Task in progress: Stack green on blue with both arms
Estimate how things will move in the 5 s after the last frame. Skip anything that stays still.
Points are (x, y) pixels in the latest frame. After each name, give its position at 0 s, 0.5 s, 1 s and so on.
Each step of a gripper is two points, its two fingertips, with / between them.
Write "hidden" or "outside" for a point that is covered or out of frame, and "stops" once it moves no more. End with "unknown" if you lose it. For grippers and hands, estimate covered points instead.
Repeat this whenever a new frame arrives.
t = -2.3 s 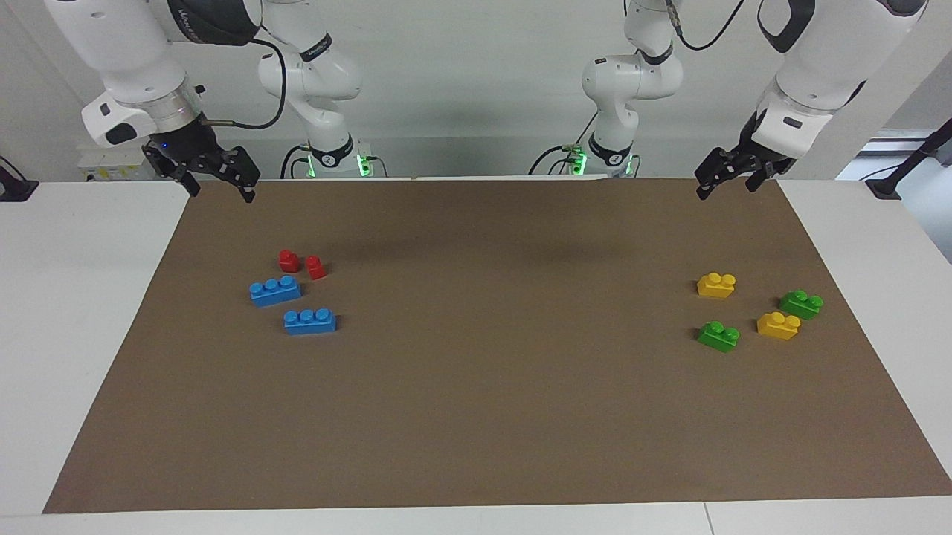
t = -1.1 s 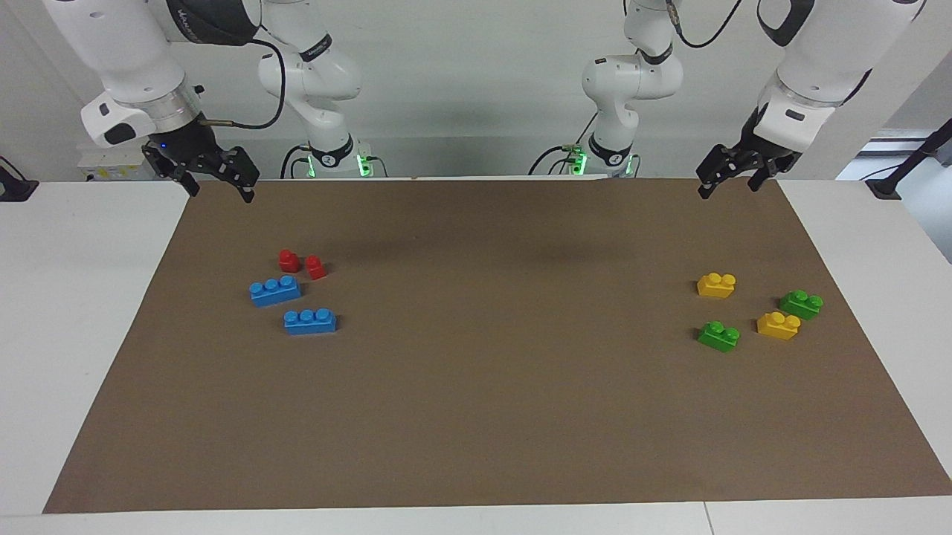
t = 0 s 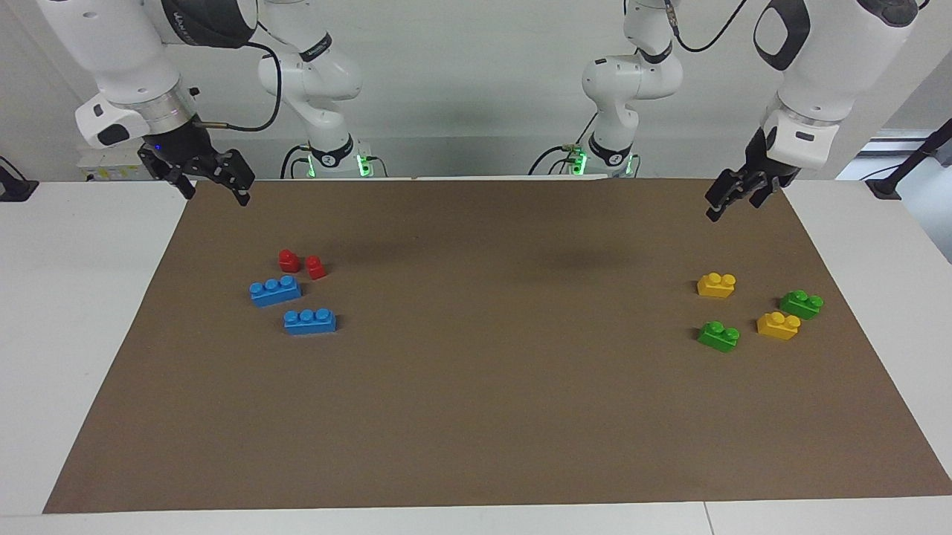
robot's left gripper: (716, 222)/(754, 208) (725, 261)/(752, 239) (738, 299)/(755, 272) (744, 322)/(751, 292) (737, 342)/(741, 310) (733, 350)/(735, 317) (725, 348)/(726, 315) (727, 349)/(726, 316) (725, 350)/(725, 320) (726, 344)/(725, 332) (727, 345)/(726, 333)
robot's right gripper: (193, 195)/(244, 201) (190, 200)/(241, 207) (201, 228)/(234, 252) (240, 270)/(248, 305) (255, 294)/(256, 331) (271, 295)/(270, 333) (285, 297)/(285, 335) (288, 299)/(288, 336) (293, 303)/(291, 339) (295, 306)/(292, 341) (303, 320)/(302, 334)

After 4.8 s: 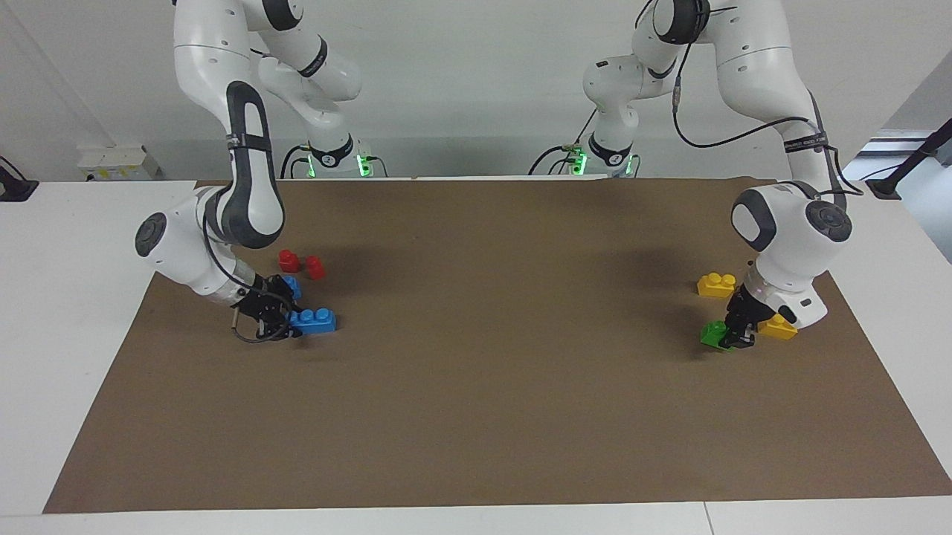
long blue brick: (309, 321) (307, 323) (362, 312) (445, 297) (483, 294) (511, 293) (507, 294) stops
green brick: (720, 336) (717, 326) (687, 304) (646, 279) (612, 271) (565, 269) (543, 272) (527, 279) (517, 282) stops
robot's left gripper: (727, 346)/(726, 333) (723, 336)/(721, 322) (702, 307)/(698, 293) (655, 290)/(651, 276) (616, 281)/(612, 267) (573, 278)/(569, 266) (551, 280)/(548, 268) (530, 290)/(528, 278) (523, 293)/(521, 282) stops
robot's right gripper: (302, 314)/(299, 336) (298, 320)/(297, 334) (336, 314)/(335, 328) (430, 294)/(431, 308) (484, 290)/(485, 303) (502, 289)/(502, 302) (495, 292)/(495, 304) stops

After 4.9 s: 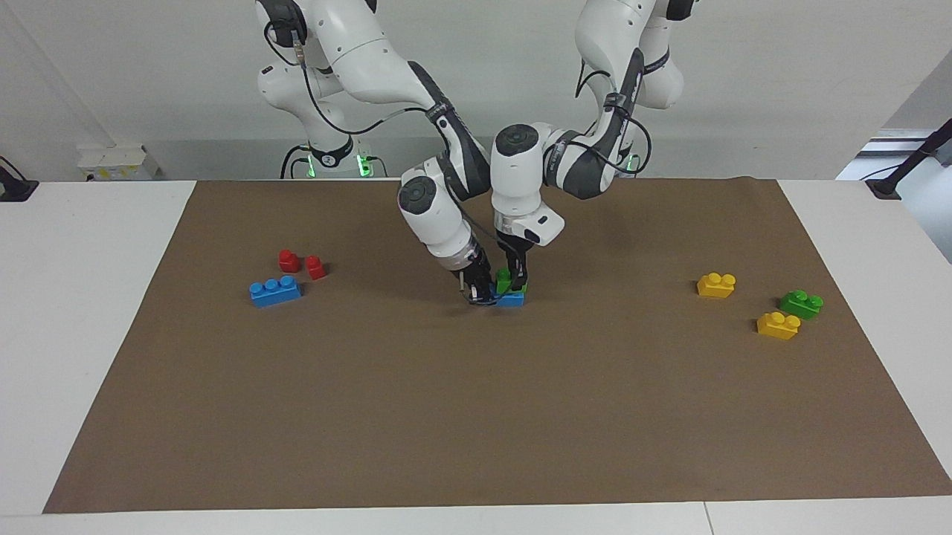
robot's left gripper: (516, 291)/(514, 280) (516, 293)/(514, 282) (522, 299)/(515, 269) (562, 303)/(559, 271) (623, 319)/(626, 285) (684, 317)/(704, 288) (705, 290)/(745, 274) (708, 250)/(752, 240) (707, 223)/(752, 218) (708, 198)/(754, 194) (708, 188)/(755, 187)
robot's right gripper: (493, 291)/(493, 303) (493, 290)/(493, 303) (492, 291)/(492, 304) (481, 288)/(480, 313) (429, 296)/(427, 327) (342, 285)/(353, 316) (261, 249)/(295, 266) (222, 199)/(270, 205) (217, 200)/(266, 205) (215, 200)/(263, 205) (209, 200)/(258, 206)

